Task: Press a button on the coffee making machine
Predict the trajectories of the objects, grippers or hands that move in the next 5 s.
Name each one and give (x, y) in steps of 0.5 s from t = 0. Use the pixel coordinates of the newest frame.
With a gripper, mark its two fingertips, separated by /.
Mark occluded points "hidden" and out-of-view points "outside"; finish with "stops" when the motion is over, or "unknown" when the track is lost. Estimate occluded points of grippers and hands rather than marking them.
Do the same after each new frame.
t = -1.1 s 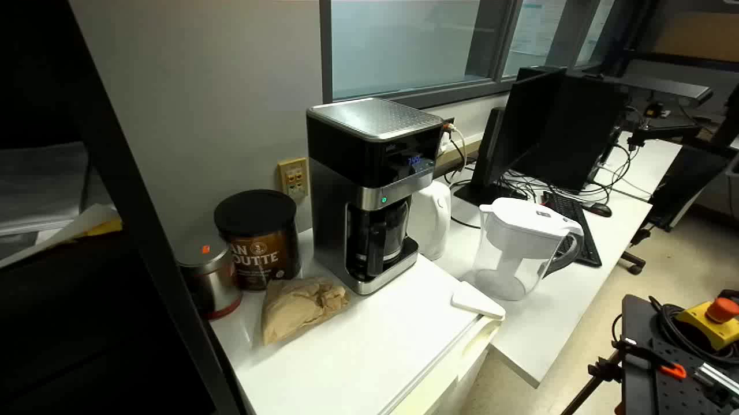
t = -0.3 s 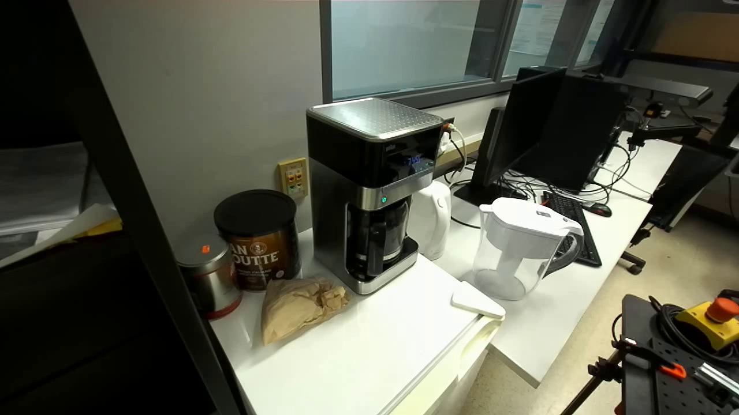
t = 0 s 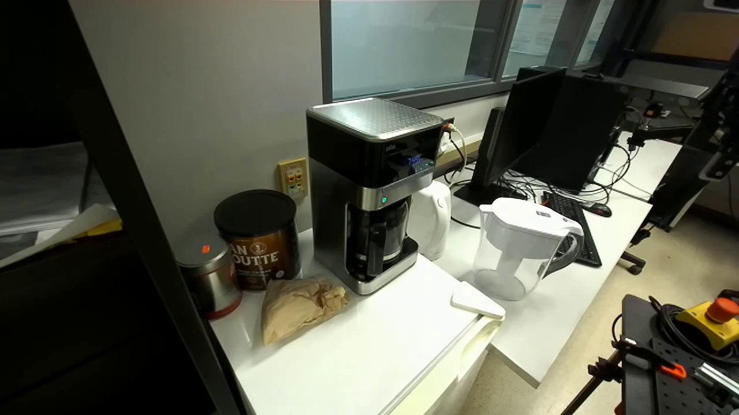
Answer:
gripper: (695, 145)/(707, 176) (619, 157)/(624, 185) (542, 179)/(542, 186) (493, 176)/(493, 177) (463, 173)/(463, 174) (440, 178)/(440, 178) (430, 177)/(430, 178) (430, 177)/(429, 178) (440, 185)/(440, 186) (470, 185)/(470, 186) (491, 186)/(491, 187)

